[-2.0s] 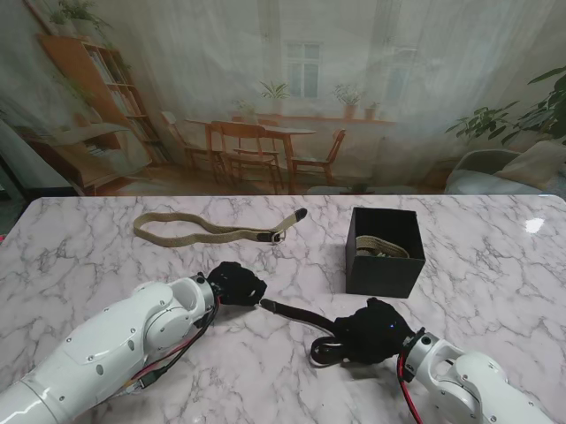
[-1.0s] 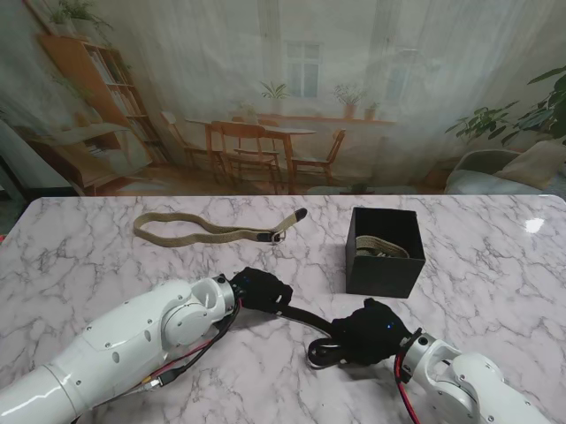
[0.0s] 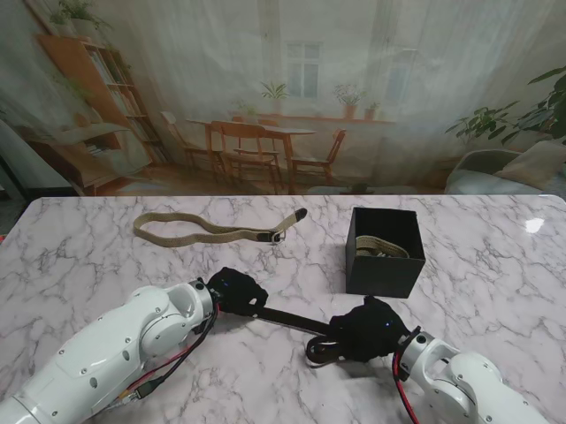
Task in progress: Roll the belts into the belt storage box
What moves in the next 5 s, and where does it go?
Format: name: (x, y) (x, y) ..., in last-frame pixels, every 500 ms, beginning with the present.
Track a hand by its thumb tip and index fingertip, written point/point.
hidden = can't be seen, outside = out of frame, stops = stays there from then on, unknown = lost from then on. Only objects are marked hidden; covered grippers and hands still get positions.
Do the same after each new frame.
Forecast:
black belt: (318, 338) (317, 338) (321, 333) (325, 327) (331, 321) (332, 321) (343, 331) (348, 337) (346, 336) (341, 333) (339, 331)
left robot hand: (256, 314)/(262, 306) (246, 316)/(252, 307) (241, 314)/(246, 303) (236, 311)/(240, 298) stops
right robot hand: (341, 355)/(331, 328) (341, 355)/(332, 328) (340, 351)/(328, 321) (339, 348)/(324, 314) (338, 345)/(322, 312) (339, 346)/(322, 317) (346, 361)/(333, 329) (353, 368)/(338, 336) (352, 368)/(338, 338) (347, 365)/(335, 339) (345, 362)/(334, 336)

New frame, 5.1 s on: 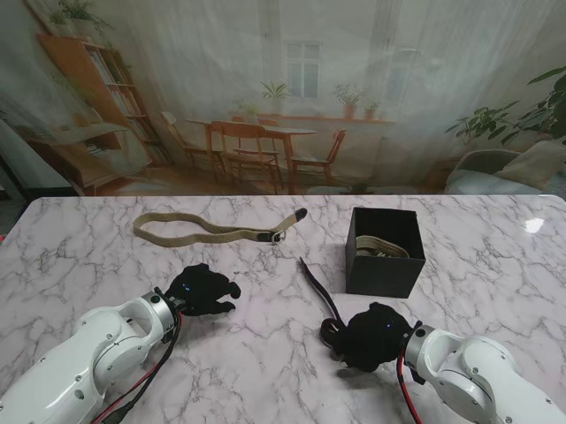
black belt: (339, 331) (337, 333) (346, 341) (347, 338) (341, 338) (341, 339) (340, 339) (337, 339) (341, 339) (345, 338) (348, 337)
right robot hand: (345, 361)/(334, 336) (344, 362)/(331, 337) (355, 367)/(336, 344) (359, 362)/(337, 340) (360, 362)/(339, 333) (356, 363)/(337, 336) (349, 362)/(331, 337) (350, 361)/(335, 333) (350, 369)/(335, 335) (349, 378)/(336, 338) (348, 386)/(336, 340)

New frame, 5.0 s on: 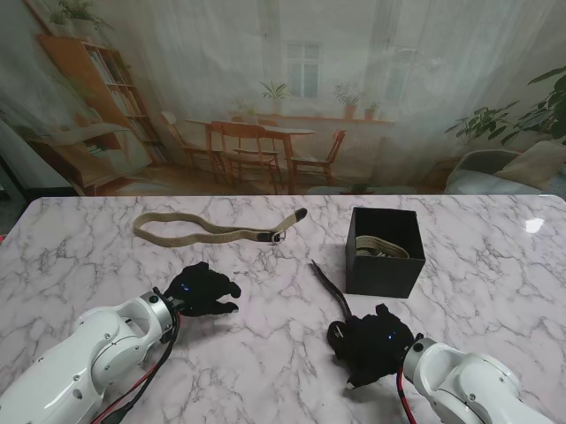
right robot hand: (348, 386)/(336, 340) (359, 371)/(341, 328) (370, 354)/(345, 315) (379, 342)/(347, 307) (376, 350)/(336, 324) (367, 347)/(341, 331) (364, 347)/(343, 331) (370, 347)/(357, 326) (373, 346)/(360, 324) stops

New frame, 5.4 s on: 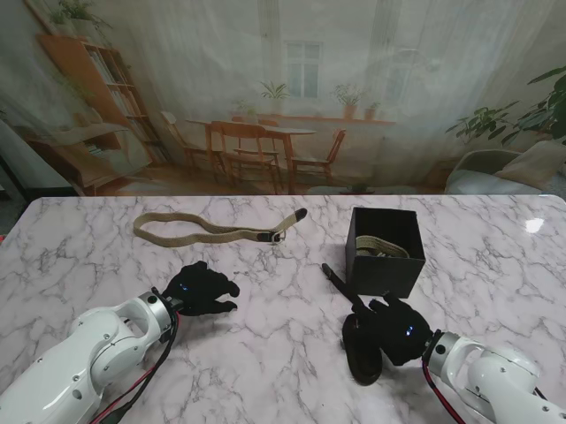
black belt: (360, 339) (359, 344) (356, 346) (355, 346) (350, 350) (346, 349) (345, 346) (346, 346) (352, 336) (370, 283) (388, 228)
left robot hand: (236, 308)/(235, 296) (236, 308)/(235, 296) (237, 308)/(236, 296) (237, 308)/(236, 296) (237, 309)/(236, 297) (238, 309)/(236, 297) (238, 309)/(236, 297) (238, 309)/(236, 297) (235, 306)/(233, 294) (229, 301)/(228, 289) (225, 298)/(224, 284)
right robot hand: (378, 347)/(356, 326) (373, 350)/(351, 339) (371, 352)/(349, 338) (369, 353)/(349, 336) (361, 356)/(342, 336) (357, 357)/(332, 335) (356, 358)/(334, 322) (356, 358)/(340, 328) (361, 348)/(348, 320) (381, 295)/(368, 265) (398, 236)/(382, 209)

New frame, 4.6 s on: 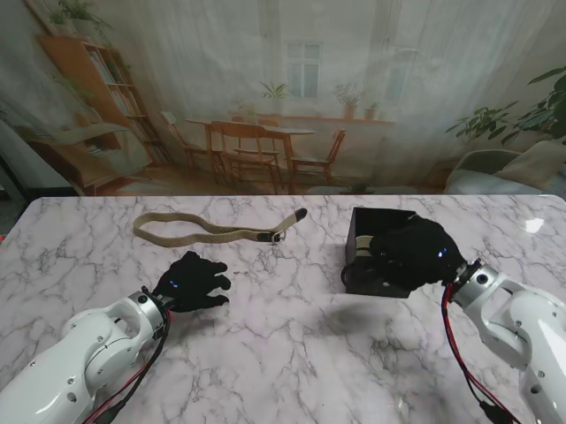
black belt: (374, 270) (392, 217) (388, 225) (383, 233) (381, 236) (380, 239) stops
left robot hand: (228, 300)/(227, 288) (225, 298)/(223, 284) (225, 298)/(223, 284) (225, 298)/(223, 284) (225, 297)/(223, 283) (225, 297)/(223, 282) (225, 297)/(223, 282) (214, 285)/(215, 264) (202, 272)/(206, 245) (193, 264)/(199, 236) (188, 263)/(192, 242)
right robot hand: (386, 283)/(372, 252) (402, 224)/(385, 199) (396, 229)/(378, 205) (390, 233)/(372, 212) (395, 233)/(374, 210) (402, 231)/(379, 206) (409, 230)/(384, 201) (391, 257)/(372, 227) (372, 286)/(360, 255) (361, 305)/(353, 272) (362, 307)/(355, 275)

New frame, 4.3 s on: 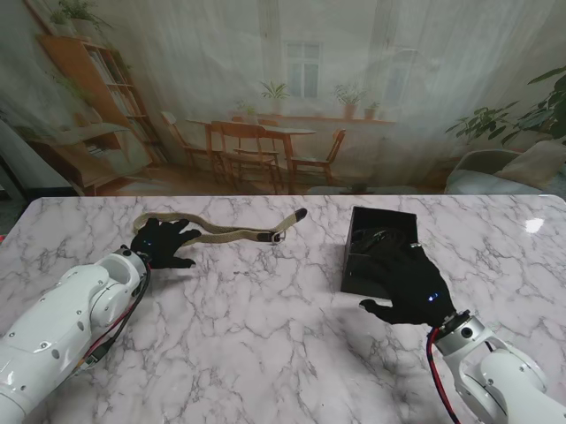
khaki woven belt: (215, 229) (215, 229) (214, 229) (213, 231) (211, 234) (210, 237) (209, 237) (209, 238) (209, 241) (213, 246) (219, 251)
left robot hand: (195, 264)/(201, 234) (190, 263)/(194, 240) (185, 262)/(188, 247) (180, 266)/(182, 255) (177, 274)/(178, 264) (180, 276)/(182, 262) (182, 274)/(184, 251) (174, 273)/(176, 251) (167, 274)/(170, 259) (171, 278)/(177, 264) (185, 283)/(192, 271)
right robot hand: (361, 304)/(353, 271) (362, 306)/(354, 274) (363, 308)/(356, 277) (364, 309)/(357, 279) (366, 307)/(360, 278) (369, 307)/(363, 277) (370, 307)/(364, 277) (370, 307)/(364, 277) (370, 307)/(364, 277) (364, 310)/(360, 277) (339, 325)/(332, 272)

